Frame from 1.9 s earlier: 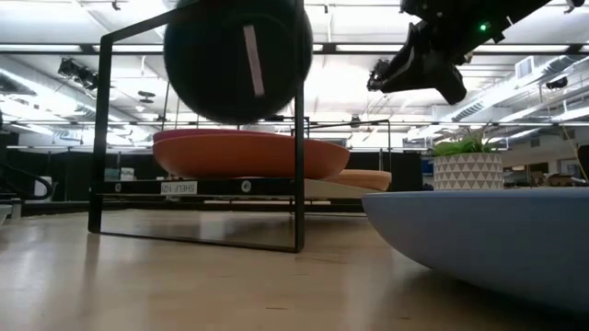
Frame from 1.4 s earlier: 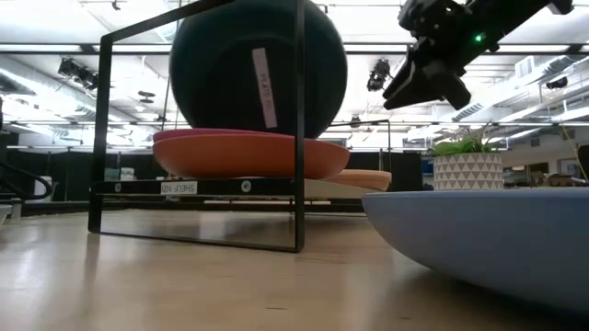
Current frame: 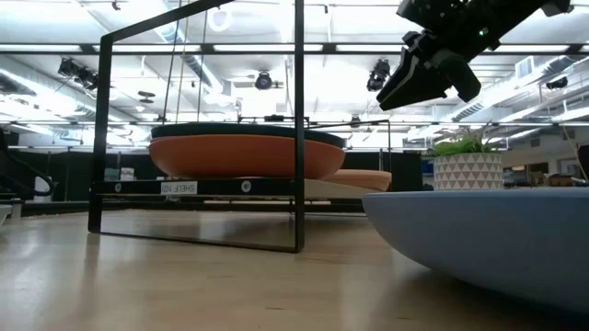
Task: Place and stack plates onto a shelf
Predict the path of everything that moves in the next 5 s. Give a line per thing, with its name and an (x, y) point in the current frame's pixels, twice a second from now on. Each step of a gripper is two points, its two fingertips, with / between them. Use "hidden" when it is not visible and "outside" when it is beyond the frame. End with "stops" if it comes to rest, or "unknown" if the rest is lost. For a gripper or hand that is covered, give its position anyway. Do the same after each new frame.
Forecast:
pale gray-green plate: (2, 214) (2, 214) (2, 215) (5, 217) (25, 94) hidden hidden (303, 96) (332, 125) (337, 135) (342, 168)
robot's left gripper: outside outside outside outside outside outside outside (268, 90)/(267, 90) (288, 129)/(287, 130) (308, 123)/(307, 124) (305, 124)/(298, 126)
robot's right gripper: (382, 107)/(379, 100) (376, 101)/(373, 94) (365, 93)/(363, 88) (365, 94)/(363, 89) (365, 94)/(363, 89) (368, 98)/(366, 94) (399, 117)/(397, 113) (406, 115)/(404, 112) (406, 112)/(406, 110) stops

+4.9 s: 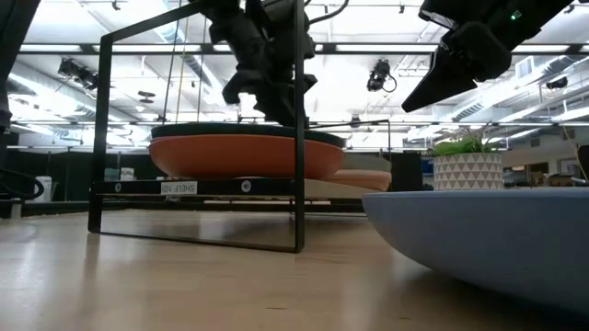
blue plate: (538, 242) (538, 242) (538, 242) (538, 242) (538, 242) (538, 242) (540, 241) (542, 233) (508, 193) (424, 99) (367, 93)
robot's left gripper: (306, 129)/(300, 131) (305, 13)/(296, 8) outside outside outside outside outside outside outside outside outside
robot's right gripper: (404, 109)/(404, 108) (405, 110)/(404, 108) (428, 112)/(416, 118) (480, 145)/(453, 161) (509, 179)/(476, 190) (527, 204)/(505, 209) (527, 218)/(508, 221) (498, 220)/(497, 221) (474, 166)/(473, 167) (418, 104)/(417, 104) (321, 92)/(321, 93)

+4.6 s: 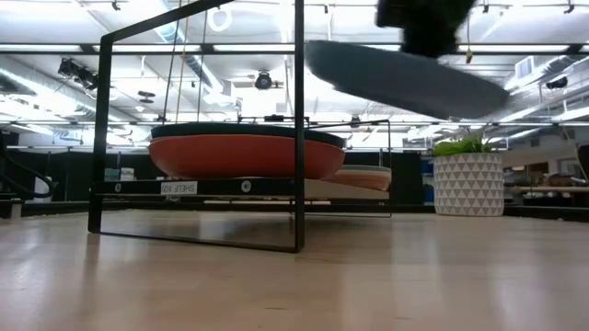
blue plate: (407, 80) (357, 97) (307, 113) (258, 130) stops
robot's right gripper: (396, 94)/(396, 95) (307, 97)/(307, 98) (265, 122)/(265, 124) (293, 83)/(291, 90) (408, 122)/(393, 129) (570, 186)/(541, 187) outside outside outside (462, 133)/(461, 133) (324, 86)/(323, 85)

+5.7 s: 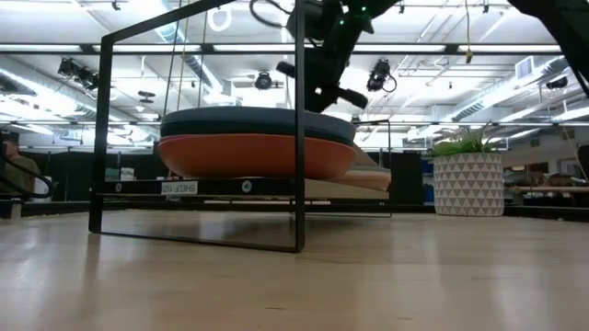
beige plate: (337, 154) (349, 167) stops
robot's left gripper: outside outside outside outside (218, 11)/(210, 11) (255, 30)/(250, 28) (270, 84)/(267, 79) (297, 141)/(297, 138) (294, 141)/(294, 137) (256, 105)/(254, 102) (201, 115)/(200, 113)
robot's right gripper: (303, 123)/(302, 123) (303, 135)/(298, 132) (308, 92)/(305, 90) (338, 77)/(338, 77) (333, 119)/(333, 119) (353, 83)/(353, 83) (360, 62)/(360, 62) (379, 59)/(379, 60) (390, 53)/(390, 53) (403, 94)/(403, 94) (424, 78)/(424, 78)

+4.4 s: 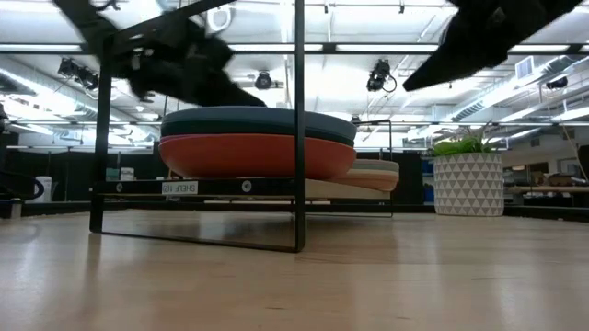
robot's left gripper: (269, 106)/(267, 103) (209, 112)/(207, 109) (186, 114)/(186, 114) (157, 85)/(157, 85) (137, 99)/(137, 99) (123, 77)/(120, 75) stops
robot's right gripper: (404, 87)/(404, 87) (418, 82)/(418, 82) (444, 87)/(444, 87) (454, 99)/(454, 99) (456, 88)/(456, 88) (456, 79)/(456, 81) stops

